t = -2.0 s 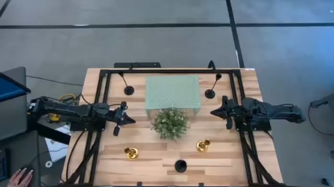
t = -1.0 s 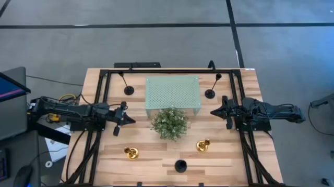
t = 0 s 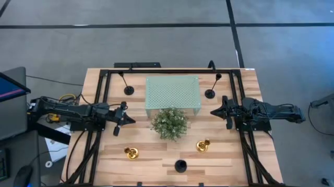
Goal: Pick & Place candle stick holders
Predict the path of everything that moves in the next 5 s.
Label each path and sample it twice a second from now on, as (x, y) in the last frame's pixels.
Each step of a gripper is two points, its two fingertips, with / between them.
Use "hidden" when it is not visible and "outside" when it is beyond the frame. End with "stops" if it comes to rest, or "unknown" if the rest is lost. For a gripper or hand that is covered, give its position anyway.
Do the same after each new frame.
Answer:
robot's left gripper: (135, 122)/(135, 123) (135, 122)/(135, 122) (135, 122)/(135, 122) (136, 122)/(135, 122) (136, 121)/(136, 122) (136, 120)/(136, 120) (137, 118)/(136, 118) (137, 112)/(137, 112) (142, 109)/(142, 109) (138, 98)/(138, 99) (127, 94)/(127, 94)
robot's right gripper: (210, 112)/(210, 112) (210, 112)/(210, 112) (210, 112)/(210, 112) (210, 112)/(210, 112) (210, 112)/(210, 112) (210, 112)/(210, 112) (210, 110)/(210, 110) (212, 99)/(212, 99) (213, 95)/(213, 95) stops

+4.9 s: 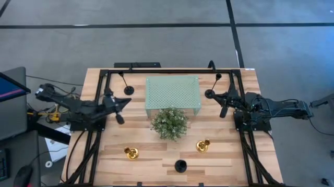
robot's left gripper: (131, 99)/(131, 99) (119, 90)/(119, 90) (119, 92)/(119, 92) (124, 91)/(124, 91) (120, 86)/(121, 86) (121, 82)/(124, 84) (120, 79)/(125, 82) (124, 78)/(130, 82) (123, 77)/(129, 79) (126, 77)/(128, 78) (127, 77)/(127, 78)

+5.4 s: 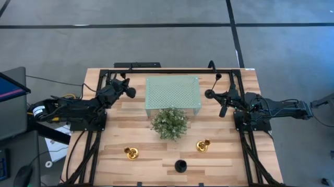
black candlestick holder: (128, 86) (134, 78) (137, 69) (146, 69) (154, 72) (157, 73) stops
robot's left gripper: (129, 79)/(129, 79) (137, 73)/(137, 73) (139, 61)/(139, 61) (148, 64)/(148, 64) (159, 66)/(159, 67) (159, 67)/(160, 68) (161, 69)/(161, 69) (161, 69)/(161, 69) (159, 67)/(161, 69) stops

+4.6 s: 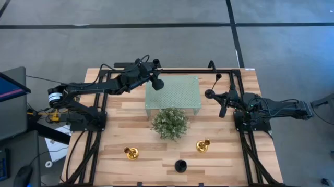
robot's left gripper: (159, 66)/(162, 69) (157, 65)/(161, 68) (154, 62)/(159, 67) (146, 63)/(151, 69) (141, 65)/(146, 71) (145, 76)/(149, 83) (139, 82)/(141, 85) (140, 90)/(140, 90) (141, 100)/(141, 100) stops
robot's right gripper: (211, 95)/(211, 95) (211, 95)/(211, 95) (211, 95)/(211, 95) (211, 95)/(211, 95) (211, 95)/(211, 95) (211, 95)/(211, 95) (211, 95)/(211, 95) (211, 95)/(211, 95) (215, 94)/(215, 94) (214, 94)/(216, 92) (213, 87)/(218, 84)

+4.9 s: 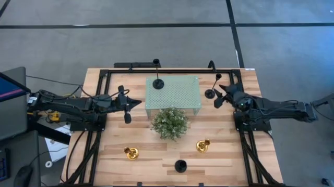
black candlestick holder: (213, 87) (213, 87) (214, 87) (216, 85) (209, 80) (197, 73) (184, 75) (176, 76) stops
robot's right gripper: (214, 89)/(218, 85) (211, 83)/(217, 80) (212, 81)/(214, 79) (213, 79)/(213, 79) (218, 66)/(218, 66) (194, 68)/(194, 68) (174, 73)/(174, 73) (170, 71)/(170, 71) stops

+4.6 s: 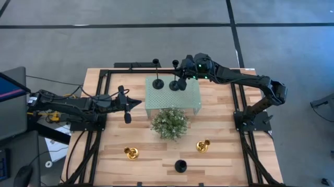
robot's right gripper: (171, 71)/(171, 71) (170, 70)/(170, 70) (170, 70)/(170, 70) (171, 71)/(172, 67) (186, 76)/(188, 71) (204, 90)/(204, 86) (210, 102)/(211, 99) (212, 109)/(212, 105) (208, 120)/(209, 117) (204, 132)/(205, 128) (203, 137)/(203, 133)

